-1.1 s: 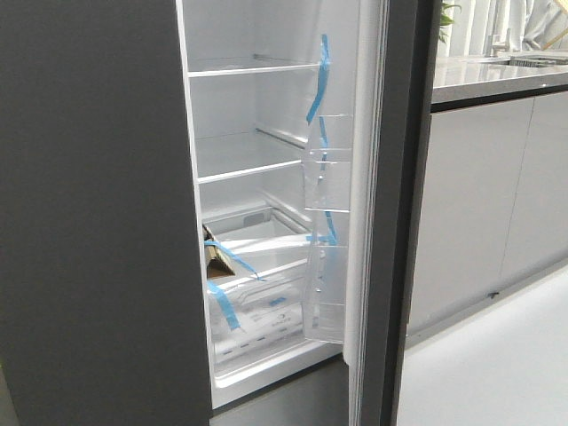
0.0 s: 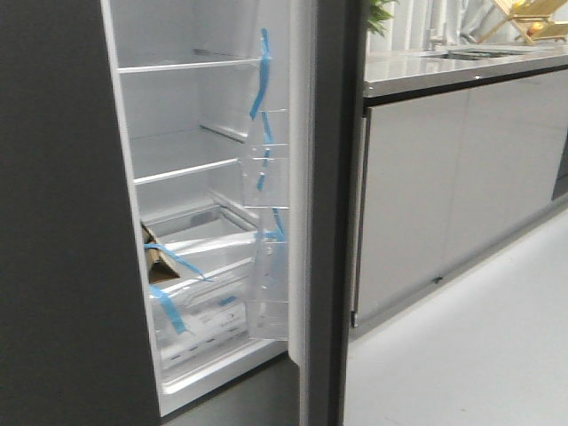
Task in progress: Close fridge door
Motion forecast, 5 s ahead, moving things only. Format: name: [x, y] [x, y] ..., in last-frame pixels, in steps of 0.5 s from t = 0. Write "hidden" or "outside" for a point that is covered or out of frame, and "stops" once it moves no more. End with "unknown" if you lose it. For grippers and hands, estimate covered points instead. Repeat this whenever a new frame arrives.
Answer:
dark gray fridge door: [314, 209] [243, 209] [204, 217] [251, 219] [298, 221] [346, 222] [389, 222] [444, 230] [455, 235] stops

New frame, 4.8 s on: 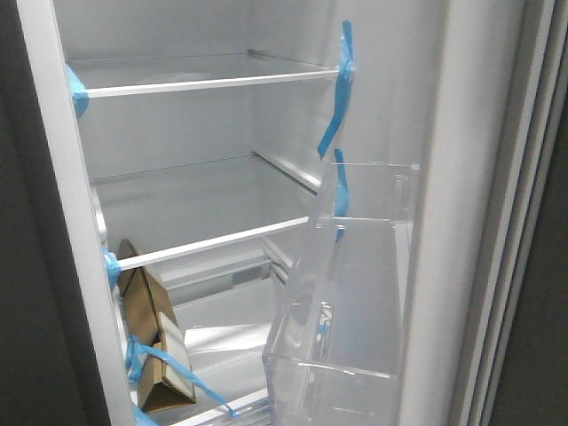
dark gray fridge door: [459, 235] [446, 231] [391, 221] [309, 208] [268, 208] [259, 208] stops

